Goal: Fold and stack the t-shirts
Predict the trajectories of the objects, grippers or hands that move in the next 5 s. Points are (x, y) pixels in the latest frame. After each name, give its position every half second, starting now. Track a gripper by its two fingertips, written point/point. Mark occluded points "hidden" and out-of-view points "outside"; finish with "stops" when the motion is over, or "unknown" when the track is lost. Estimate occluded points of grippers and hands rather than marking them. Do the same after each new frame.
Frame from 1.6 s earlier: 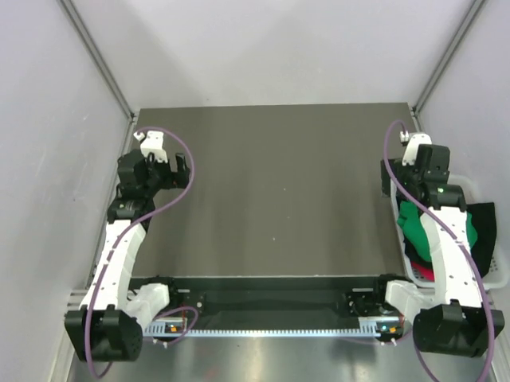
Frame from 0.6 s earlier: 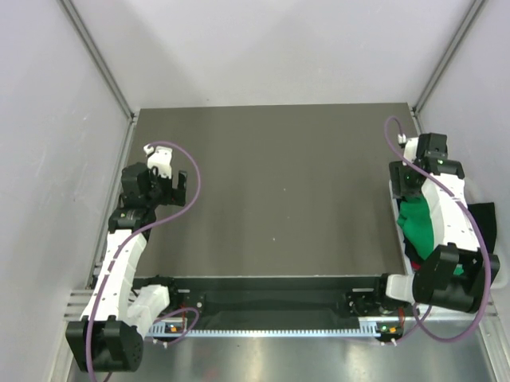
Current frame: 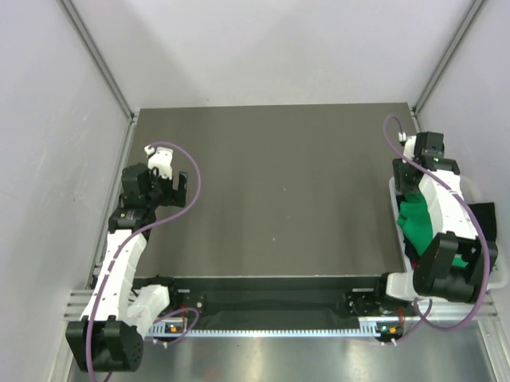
green t-shirt: (436, 231) (431, 184) (423, 140) (365, 154) (329, 168) (333, 175) (335, 173) (336, 170) (330, 165) (319, 159) (285, 203)
robot's left gripper: (159, 184)/(185, 189) (159, 185)/(185, 190) (156, 180)/(183, 185) (152, 173)/(180, 179) (230, 193)/(244, 208) (282, 205)/(292, 221) (317, 221)/(324, 240) (320, 225)/(327, 243) (312, 229)/(312, 229) (229, 158)/(229, 158) (214, 215)/(214, 215)
robot's right gripper: (402, 193)/(415, 192) (412, 192)/(412, 192) (457, 97)/(457, 97) (399, 73)/(399, 73) (353, 68)/(353, 68) (351, 81)/(351, 81) (362, 94)/(362, 94) (369, 94)/(369, 94) (371, 96)/(371, 96) (377, 102)/(377, 102) (345, 152)/(345, 152)

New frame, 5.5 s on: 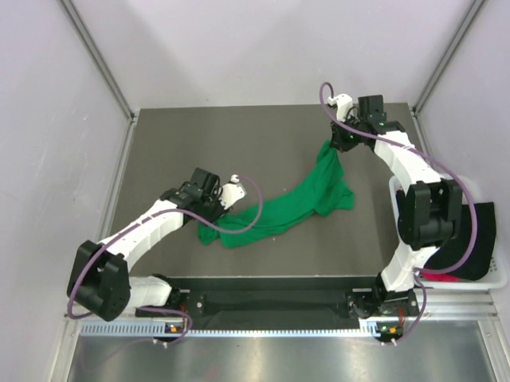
robot's left gripper: (210, 211)/(214, 219) (217, 204)/(223, 212) (210, 202)/(216, 210) (205, 203)/(210, 207) (203, 200)/(209, 206) (205, 210)/(211, 216) (208, 212)/(214, 216) (210, 204)/(210, 204) (185, 158)/(189, 161) (198, 199)/(206, 205) (203, 207)/(211, 211)

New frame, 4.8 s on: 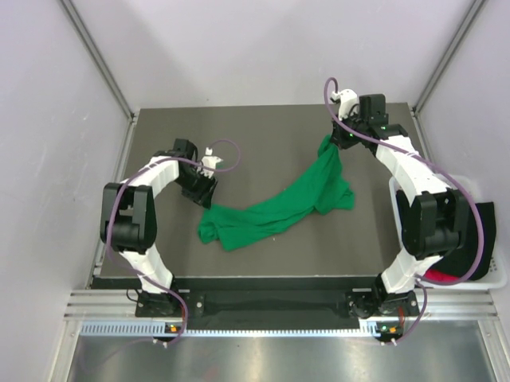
green t-shirt: (284, 204) (284, 204) (279, 203) (263, 198) (257, 196) stops
robot's left gripper: (202, 204)/(210, 208) (209, 207)/(211, 208) (200, 201)/(200, 201) (177, 172)/(177, 172) (173, 161)/(173, 161) (182, 165)/(182, 165) (181, 168)/(181, 168) (183, 171)/(183, 171) stops
robot's right gripper: (331, 141)/(331, 141) (331, 143)/(331, 143) (332, 145)/(332, 145) (341, 146)/(341, 146) (336, 157)/(336, 157) (316, 134)/(320, 132) (329, 160)/(333, 158) (329, 188)/(334, 186) (331, 189)/(338, 186) (330, 195)/(336, 193) (328, 197)/(332, 195)

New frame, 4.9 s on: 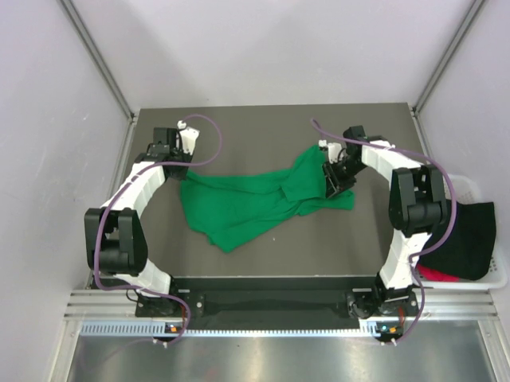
green t-shirt: (258, 198) (258, 198) (258, 197) (264, 166) (274, 163) (281, 201) (280, 233) (275, 223) (271, 201) (269, 191) (271, 198)
robot's left gripper: (183, 174)/(183, 174) (183, 175)/(183, 175) (180, 172)/(180, 172) (149, 107)/(149, 107) (114, 111)/(114, 111) (76, 116)/(76, 116) (168, 182)/(168, 182) (180, 165)/(180, 165) (176, 137)/(176, 137) (175, 132)/(175, 132) (176, 142)/(176, 142)
robot's right gripper: (328, 197)/(332, 195) (327, 197)/(331, 196) (334, 188)/(334, 188) (388, 100)/(388, 100) (467, 92)/(467, 92) outside (372, 145)/(372, 145) (348, 130)/(348, 130) (342, 107)/(342, 107) (339, 107)/(339, 107) (338, 128)/(338, 128)

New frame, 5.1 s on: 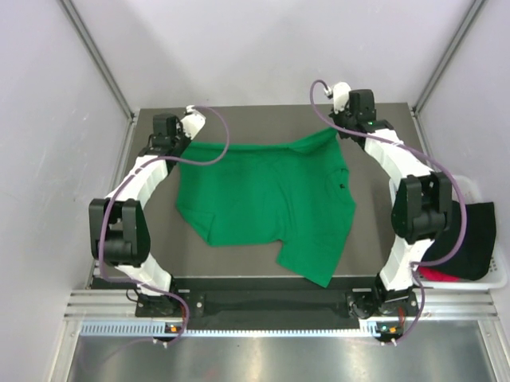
robot's left gripper: (175, 144)/(175, 144) (177, 164)/(177, 164) (177, 168)/(177, 168) (178, 182)/(178, 182) (173, 179)/(182, 185) (190, 181)/(190, 181) (190, 185)/(190, 185) stops
robot's right gripper: (341, 127)/(341, 127) (344, 147)/(344, 147) (344, 154)/(344, 154) (341, 170)/(341, 170) (339, 171)/(339, 171) (338, 170)/(338, 170) (336, 164)/(336, 164) (334, 152)/(342, 149) (326, 180)/(329, 179) (316, 182)/(319, 180) (311, 185)/(315, 184)

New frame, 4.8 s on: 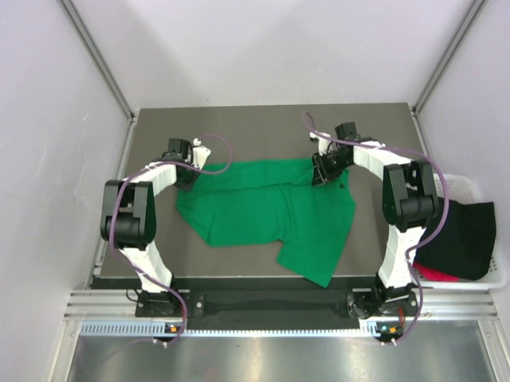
robot's left gripper: (188, 188)/(188, 188) (188, 188)/(188, 188) (188, 189)/(188, 189) (188, 189)/(188, 189) (187, 190)/(187, 190) (185, 189)/(185, 189) (183, 179)/(183, 179) (180, 173)/(180, 173) (181, 154)/(181, 154) (175, 154)/(181, 156) (175, 168)/(182, 169)
robot's right gripper: (312, 185)/(316, 184) (310, 185)/(315, 183) (313, 179)/(313, 179) (316, 179)/(316, 179) (311, 186)/(315, 184) (325, 170)/(329, 168) (334, 161)/(341, 159) (340, 160)/(340, 160) (339, 153)/(339, 153) stops

